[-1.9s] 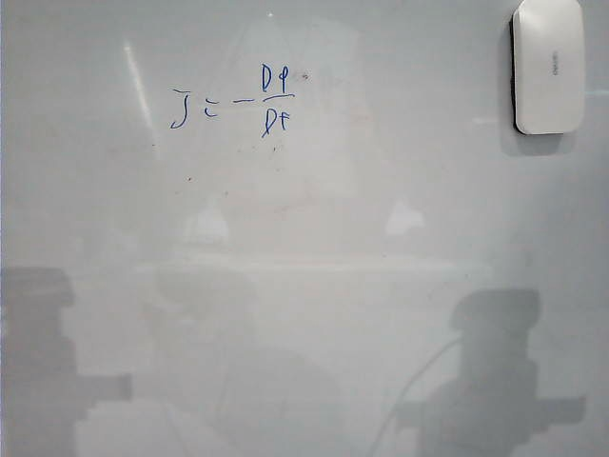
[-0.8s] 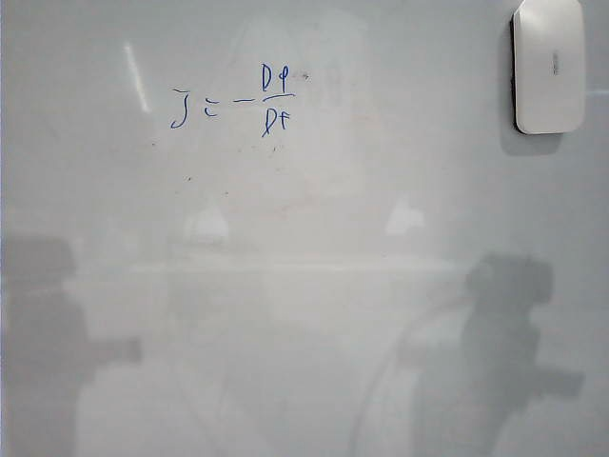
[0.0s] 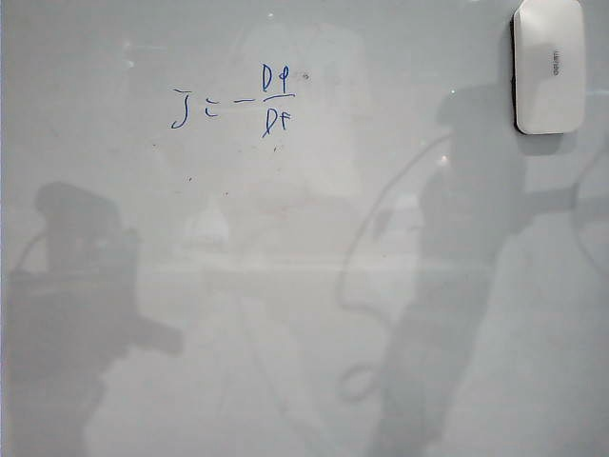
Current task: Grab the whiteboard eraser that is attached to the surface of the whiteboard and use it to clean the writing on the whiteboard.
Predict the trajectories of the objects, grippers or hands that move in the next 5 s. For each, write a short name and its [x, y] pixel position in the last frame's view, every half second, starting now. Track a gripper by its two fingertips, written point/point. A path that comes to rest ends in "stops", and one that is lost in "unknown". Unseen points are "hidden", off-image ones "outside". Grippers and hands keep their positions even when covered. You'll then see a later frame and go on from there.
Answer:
white whiteboard eraser: [549, 65] [549, 65] [549, 65] [549, 65] [549, 65] [549, 65] [549, 65] [545, 66] [490, 42] [391, 48] [323, 50]
robot's right gripper: outside outside [546, 15]/outside [536, 43]/outside [521, 48]/[607, 33] [532, 61]/outside [526, 68]/outside [531, 65]/[591, 55] [487, 41]/[539, 35] [361, 37]/[414, 36] [302, 47]/[352, 44]

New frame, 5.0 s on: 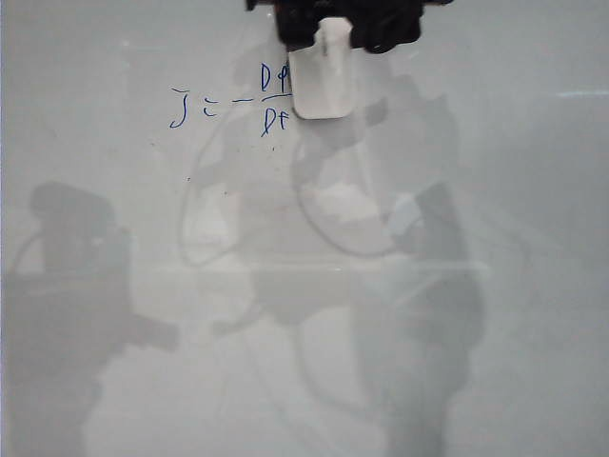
white whiteboard eraser: [318, 49] [229, 89] [169, 149] [293, 136] [291, 144] [336, 84] [464, 16] [586, 46] [574, 61] [564, 69] [565, 69]
robot's right gripper: [298, 49]/[348, 46] [208, 101]/[257, 98] [151, 159]/[200, 153] [273, 142]/[319, 123] [297, 154]/[343, 137] [284, 78]/[336, 58] outside [570, 35]/outside [566, 55]/outside [540, 67]/outside [551, 53]/outside

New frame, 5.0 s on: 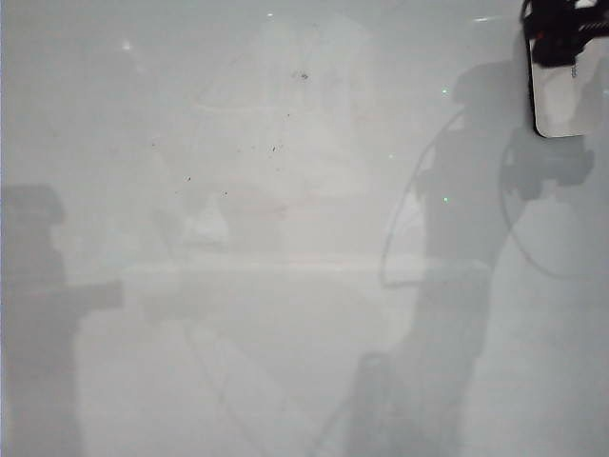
robot's right gripper: [551, 53]/outside outside outside outside outside outside outside outside outside stops

